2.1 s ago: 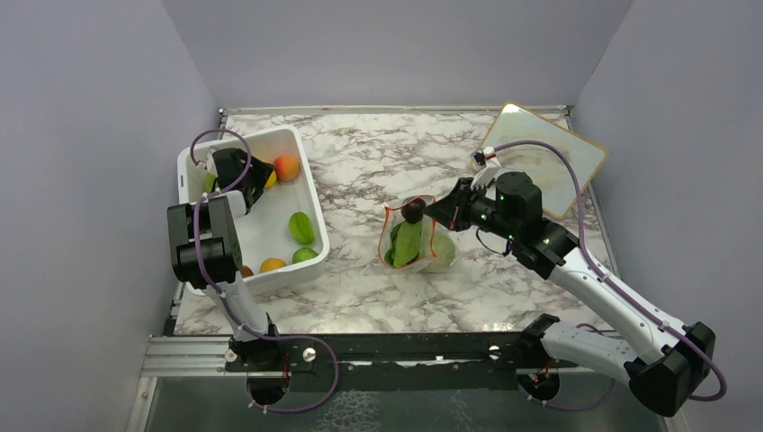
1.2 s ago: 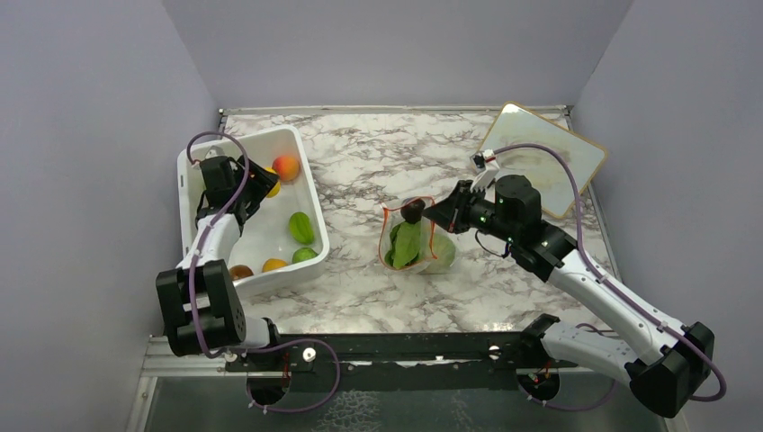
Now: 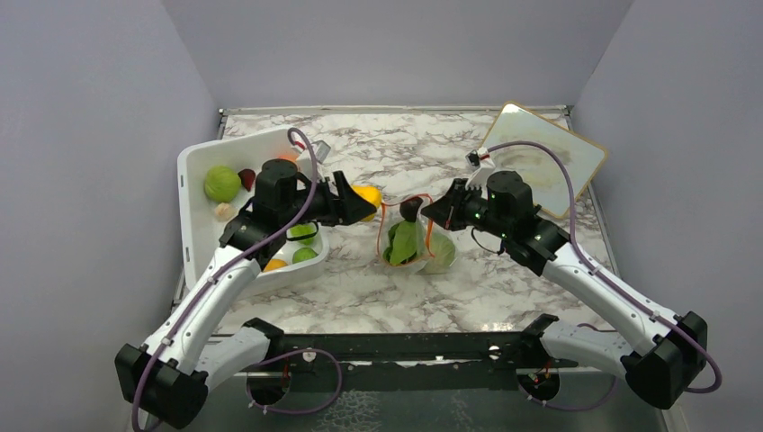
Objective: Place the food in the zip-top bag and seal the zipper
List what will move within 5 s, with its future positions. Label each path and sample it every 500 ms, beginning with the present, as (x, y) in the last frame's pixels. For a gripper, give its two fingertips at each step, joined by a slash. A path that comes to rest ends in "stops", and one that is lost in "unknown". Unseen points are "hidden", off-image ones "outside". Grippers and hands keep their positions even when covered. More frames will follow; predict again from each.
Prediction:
yellow lemon: (366, 202) (406, 223) (407, 230) (408, 237) (411, 219) (419, 222) (428, 225) (435, 227) stops
robot's left gripper: (357, 207)/(374, 207) (398, 230)/(414, 234) (393, 229)/(411, 234) (391, 232)/(413, 238) (389, 229)/(410, 234) (376, 223)/(398, 228) (381, 221)/(391, 223) (379, 216)/(393, 219) (329, 183)/(364, 184) (250, 170)/(281, 158) (223, 191)/(250, 179)

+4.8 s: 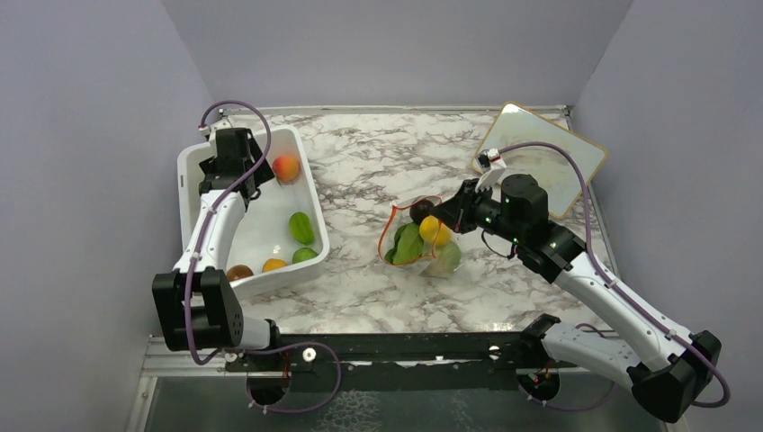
robot's left gripper: (231, 186)/(259, 172) (213, 196)/(239, 188) (212, 215)/(236, 209) (216, 217)/(242, 212) (221, 217)/(237, 213) (224, 211)/(232, 208) (218, 207)/(234, 202) (218, 215)/(237, 209) (226, 214)/(235, 211) (227, 195)/(236, 192) (225, 213)/(246, 206)

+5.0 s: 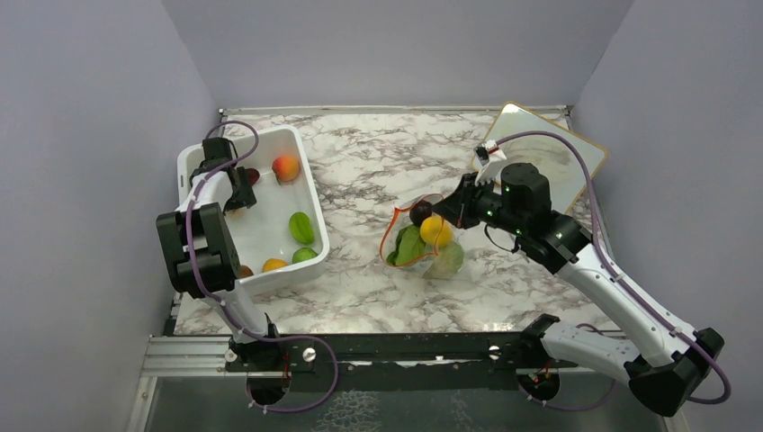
beige garlic bulb: (236, 209) (234, 211) hidden hidden hidden (380, 211) (400, 228) (404, 228) (404, 222) stops
robot's left gripper: (225, 213)/(246, 206) (230, 215)/(243, 210) (242, 206)/(256, 201) (279, 201)/(292, 198) (324, 196)/(336, 195) (369, 208)/(378, 210) (400, 230)/(412, 233) (396, 223)/(413, 228) (366, 194)/(388, 198) (298, 178)/(330, 174) (266, 173)/(291, 162)

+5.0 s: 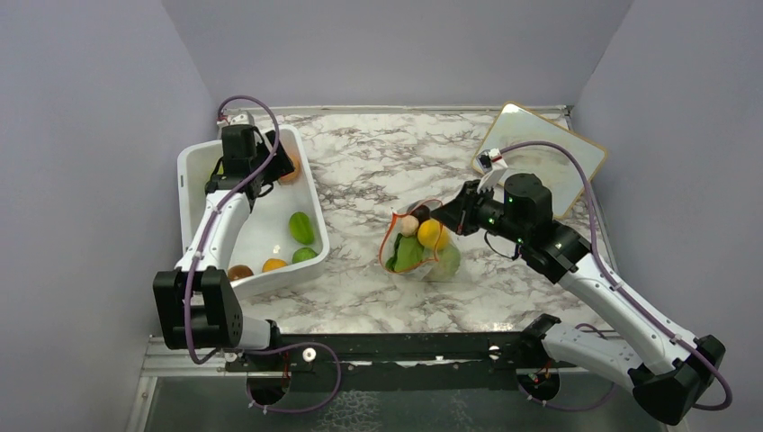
orange-red peach: (286, 167) (286, 167) (286, 167) (286, 167) (285, 167) (275, 171) (277, 162) (318, 176) (374, 207) (396, 227) (407, 244)
robot's left gripper: (266, 173)/(291, 161) (269, 173)/(290, 160) (274, 181)/(292, 167) (276, 176)/(293, 163) (275, 175)/(290, 164) (267, 179)/(283, 167) (267, 171)/(284, 162) (305, 180)/(320, 177) (362, 209)/(374, 213) (387, 229)/(397, 235) (389, 230)/(401, 240)

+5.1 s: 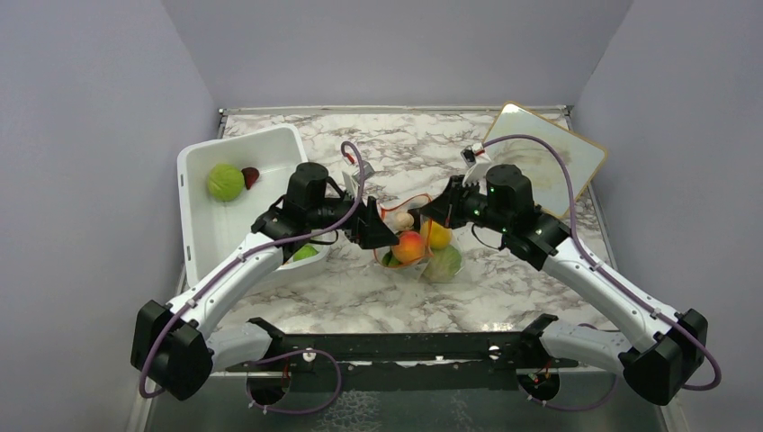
clear zip-top bag with orange zipper: (420, 241) (418, 249) (417, 258) (414, 263) (411, 262) (409, 257) (402, 256) (402, 261) (402, 265) stops
yellow lemon: (436, 235) (429, 238) (422, 242) (418, 246) (411, 249) (406, 252) (395, 252) (397, 254) (398, 257) hidden hidden
beige garlic bulb: (403, 222) (398, 236) (392, 252) (389, 257) (386, 259) (387, 260) (381, 258) (381, 257) (387, 256) (394, 252) (395, 256)
orange-red peach: (409, 247) (414, 258) (419, 271) (415, 276) (409, 274) (412, 264) (408, 240) (410, 245) (409, 247) (415, 251) (415, 253)
dark purple plum: (412, 218) (403, 228) (393, 239) (389, 242) (383, 243) (377, 252) (368, 265) (367, 264) (370, 262) (376, 258) (376, 259)
green leafy vegetable: (403, 253) (411, 270) (419, 288) (417, 293) (413, 292) (415, 284) (393, 277) (394, 276) (397, 275) stops
pale green cabbage: (444, 264) (439, 261) (434, 260) (432, 263) (427, 264) (424, 264) hidden hidden hidden hidden hidden
robot's left gripper: (388, 229)/(400, 240) (370, 210)/(380, 239) (370, 232)/(371, 255) (382, 246)/(379, 276) (384, 251)/(383, 270) (383, 255)/(383, 255) (385, 241)/(385, 242) (384, 242)/(385, 243) (384, 244)/(384, 245) (381, 235)/(381, 254) (385, 238)/(385, 247)
robot's right gripper: (421, 208)/(422, 208) (424, 222)/(425, 221) (427, 226)/(427, 225) (421, 230)/(421, 229) (414, 232)/(414, 231) (413, 213)/(419, 207) (408, 219)/(412, 203) (390, 254)/(386, 228) (383, 249)/(383, 229) (391, 243)/(391, 241) (389, 244)/(389, 243)

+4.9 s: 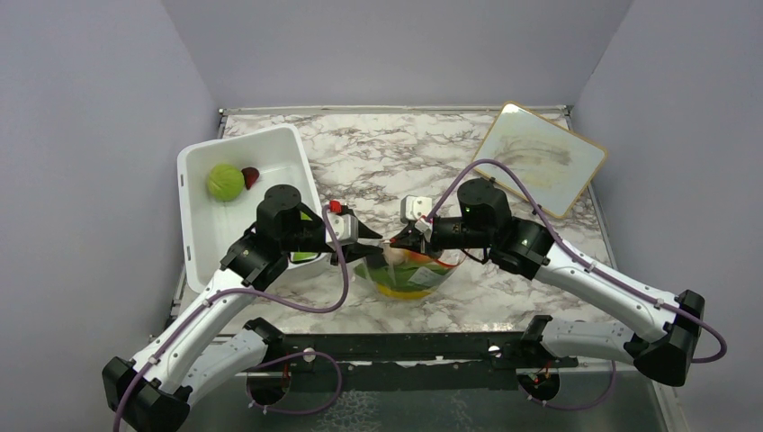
clear zip-top bag with orange zipper: (405, 270) (405, 271) (405, 271) (405, 272) (405, 272) (405, 274) (406, 274) (409, 269) (413, 252) (402, 225) (399, 215)
yellow lemon: hidden hidden hidden hidden hidden hidden hidden (414, 257) (412, 244) (407, 216) (402, 203)
beige garlic bulb: (395, 255) (395, 257) (393, 257) (391, 257) (390, 259) (391, 261) (391, 261) (395, 253) (398, 237) (393, 207) (386, 193)
orange-red peach: (415, 253) (415, 254) (415, 254) (415, 255) (414, 255) (415, 257) (415, 258) (423, 256) (431, 247) (427, 222) (421, 211)
dark purple plum: (376, 259) (376, 259) (375, 260) (374, 262) (373, 264) (374, 267) (374, 266) (378, 254) (386, 234) (383, 203) (376, 192)
green leafy vegetable: (403, 277) (402, 278) (402, 278) (401, 280) (401, 280) (401, 282) (401, 282) (405, 276) (412, 264) (401, 232) (396, 220)
robot's left gripper: (384, 239)/(385, 250) (386, 242)/(386, 242) (386, 242)/(386, 242) (385, 243)/(385, 243) (383, 248)/(383, 248) (387, 237)/(387, 255) (389, 243)/(389, 246) (389, 234)/(389, 234) (382, 200)/(382, 200) (369, 167)/(369, 167) (359, 155)/(359, 155)
robot's right gripper: (389, 243)/(389, 242) (389, 249)/(389, 242) (386, 246)/(386, 237) (386, 242)/(386, 239) (401, 243)/(402, 241) (400, 247)/(400, 244) (399, 249)/(399, 247) (403, 243)/(403, 241) (423, 238)/(424, 236) (437, 231)/(438, 229) (450, 226)/(451, 225)

